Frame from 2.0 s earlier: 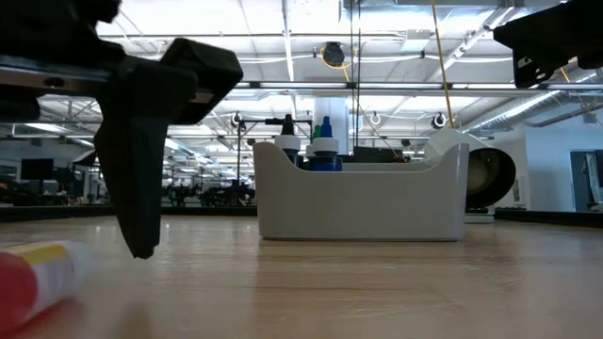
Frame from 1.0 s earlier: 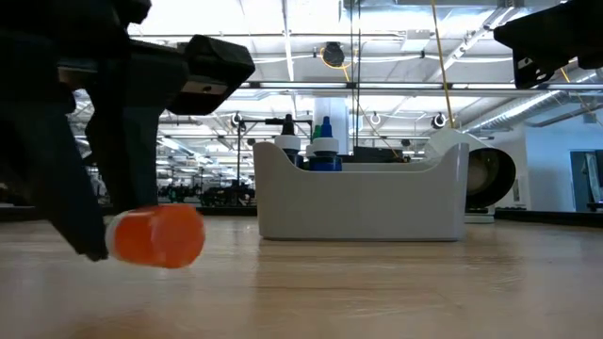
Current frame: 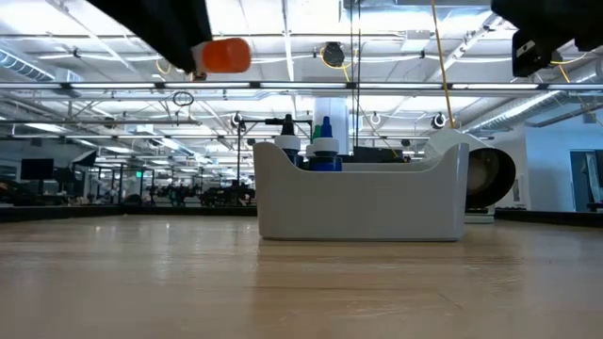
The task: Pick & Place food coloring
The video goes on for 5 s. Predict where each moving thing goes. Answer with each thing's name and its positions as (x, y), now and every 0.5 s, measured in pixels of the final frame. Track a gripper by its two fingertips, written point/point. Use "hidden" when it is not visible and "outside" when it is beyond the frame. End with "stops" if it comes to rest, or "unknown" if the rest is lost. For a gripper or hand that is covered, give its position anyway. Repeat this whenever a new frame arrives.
robot's left gripper: (203, 70)/(192, 75) (263, 39)/(256, 46) outside outside outside/(302, 0) outside/(303, 0) outside outside (202, 87)/(178, 75) outside outside
robot's right gripper: outside outside outside outside (315, 0)/outside (317, 2)/outside outside outside outside outside outside

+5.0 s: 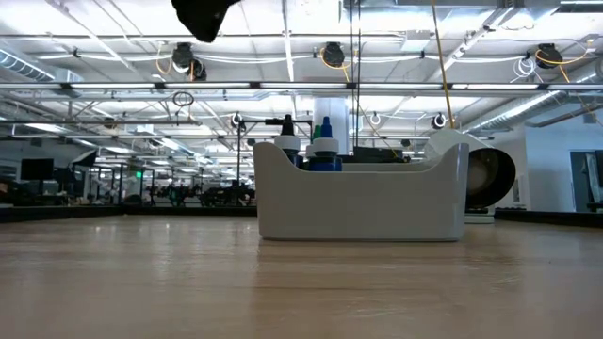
robot's left gripper: outside (274, 11)/outside (277, 34)/outside outside outside outside outside outside outside outside outside

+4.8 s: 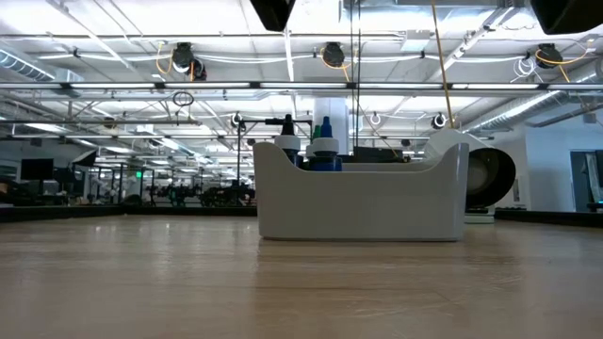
red-capped tube with yellow and white label: hidden hidden hidden hidden (345, 56) (376, 115) (388, 147) (396, 166) (397, 164) hidden hidden
robot's left gripper: outside outside outside outside (345, 56)/(344, 51) (372, 131)/(368, 130) (399, 137)/(393, 139) (391, 169)/(382, 173) (392, 184)/(378, 188) (389, 205)/(373, 209) (397, 200)/(369, 207)
robot's right gripper: outside outside outside (460, 12)/(459, 17) (464, 64)/(456, 78) (477, 56)/(467, 69) (477, 60)/(467, 72) (471, 71)/(463, 80) stops

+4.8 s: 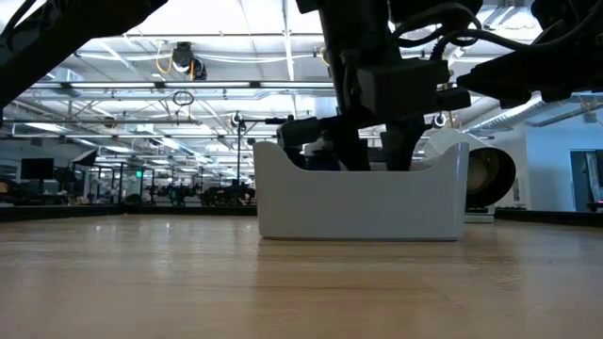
white plastic caddy: (361, 196) (360, 196) (359, 196) (359, 196) (359, 196) (359, 196) (359, 196) (368, 195) (378, 195) stops
black food coloring bottle: (287, 172) (307, 174) (327, 175) hidden hidden hidden hidden hidden hidden hidden hidden
green food coloring bottle: hidden hidden (318, 175) (318, 175) (318, 175) (318, 175) (318, 175) (325, 175) stops
purple food coloring bottle: hidden hidden (288, 174) (288, 174) (288, 174) (288, 174) (288, 174) (295, 174) stops
robot's left gripper: (394, 202)/(371, 208) (404, 153)/(380, 163) outside outside (202, 65)/(202, 65) (210, 92)/(209, 91) (210, 93)/(209, 93) (208, 102)/(207, 102) stops
robot's right gripper: (472, 73)/(463, 81) (472, 73)/(463, 81) (472, 69)/(463, 79) (472, 75)/(464, 84) (458, 89)/(453, 97) (423, 112)/(418, 116) (415, 180)/(399, 178) (395, 182)/(373, 175) (409, 206)/(386, 194) (424, 211)/(403, 202) (423, 233)/(408, 225)

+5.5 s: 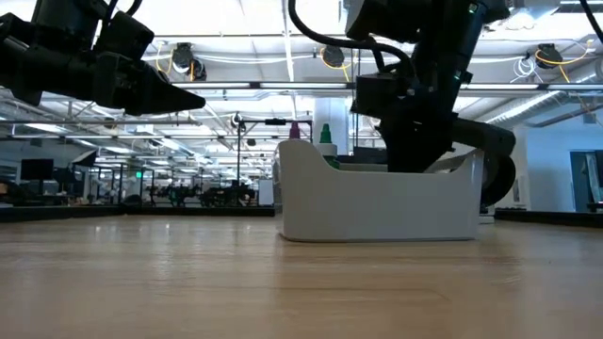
robot's left gripper: (208, 102)/(207, 102) (208, 102)/(207, 102) (208, 102)/(207, 102) (208, 102)/(207, 101) (201, 85)/(200, 84) (175, 55)/(174, 54) (170, 70)/(170, 70) (170, 104)/(170, 104) (198, 129)/(198, 129) (245, 160)/(244, 160) (257, 176)/(257, 176)
robot's right gripper: (396, 201)/(396, 201) (397, 166)/(393, 165) (390, 159)/(379, 155) (379, 95)/(379, 95) (410, 28)/(410, 28) (447, 43)/(447, 43) (460, 70)/(460, 70) (465, 107)/(465, 107) (485, 157)/(485, 157) (474, 195)/(474, 195) (456, 209)/(456, 209)

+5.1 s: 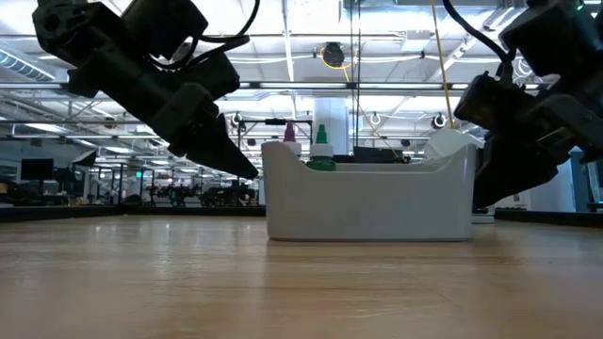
robot's left gripper: (258, 177)/(258, 177) (253, 144)/(253, 144) (203, 56)/(203, 56) (179, 53)/(179, 53) (157, 34)/(157, 34) (159, 57)/(159, 57) (161, 73)/(160, 73) stops
robot's right gripper: (457, 214)/(457, 214) (469, 176)/(469, 176) (455, 71)/(455, 71) (457, 78)/(457, 78) (480, 61)/(480, 61) (488, 73)/(488, 73) stops

